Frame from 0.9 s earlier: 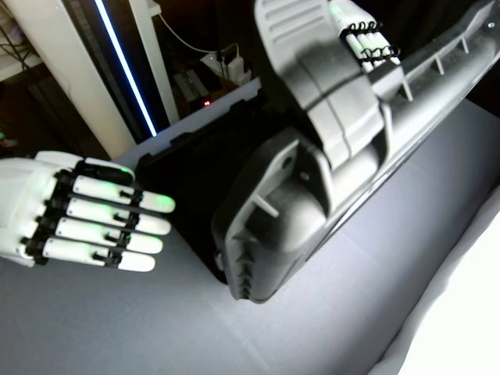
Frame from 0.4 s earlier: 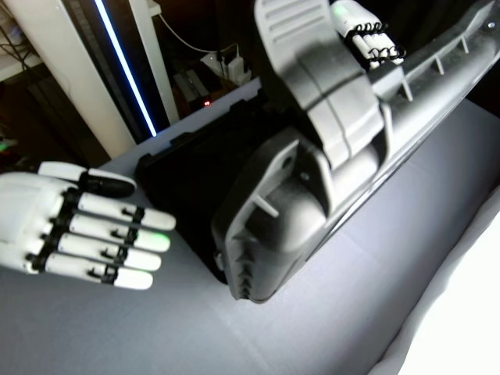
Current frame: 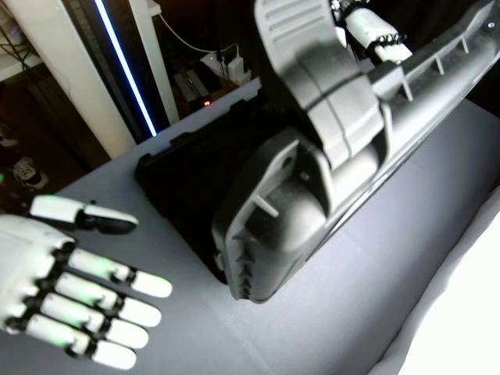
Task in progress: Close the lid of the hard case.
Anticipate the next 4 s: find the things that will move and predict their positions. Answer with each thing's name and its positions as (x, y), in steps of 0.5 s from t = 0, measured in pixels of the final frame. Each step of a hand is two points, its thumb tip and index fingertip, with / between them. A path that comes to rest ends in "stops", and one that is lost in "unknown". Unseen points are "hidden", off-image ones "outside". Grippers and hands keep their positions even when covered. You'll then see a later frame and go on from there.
black hard case lid: (342, 150) (342, 150) (342, 150) (337, 147) (284, 130) (250, 134) (244, 143) (244, 155) (251, 171)
left robot hand: (137, 223)/(171, 289) (164, 251)/(205, 342) (207, 252)/(270, 339) (225, 233)/(295, 313) (202, 201)/(279, 260) (182, 182)/(252, 220) (169, 181)/(229, 214) (151, 186)/(206, 222) (139, 186)/(184, 232)
right robot hand: (344, 79)/(399, 99) (361, 96)/(427, 123) (367, 102)/(452, 134) (372, 95)/(472, 131) (373, 66)/(448, 105) (344, 44)/(411, 94) (332, 37)/(383, 87) (323, 57)/(382, 76) (327, 54)/(392, 58)

